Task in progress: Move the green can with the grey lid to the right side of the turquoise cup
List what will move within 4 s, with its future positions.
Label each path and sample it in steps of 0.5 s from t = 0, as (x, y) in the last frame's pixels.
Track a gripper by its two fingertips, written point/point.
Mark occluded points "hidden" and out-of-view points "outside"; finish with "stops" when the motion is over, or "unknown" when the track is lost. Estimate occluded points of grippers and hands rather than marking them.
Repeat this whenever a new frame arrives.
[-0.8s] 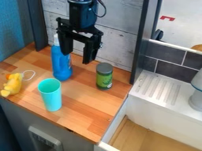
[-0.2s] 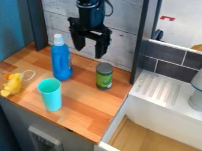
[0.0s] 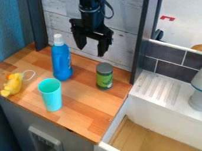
green can with grey lid: (104, 76) (104, 76) (104, 76) (104, 76) (105, 77) (98, 83) (93, 86) (89, 89) (86, 91)
black robot gripper: (81, 49)/(100, 56) (87, 50)/(106, 56) (93, 53)/(112, 58) (99, 57)/(117, 62) (98, 67)/(117, 73) (89, 77)/(108, 83) (80, 73)/(100, 80) (72, 68)/(93, 76) (67, 66)/(89, 74)

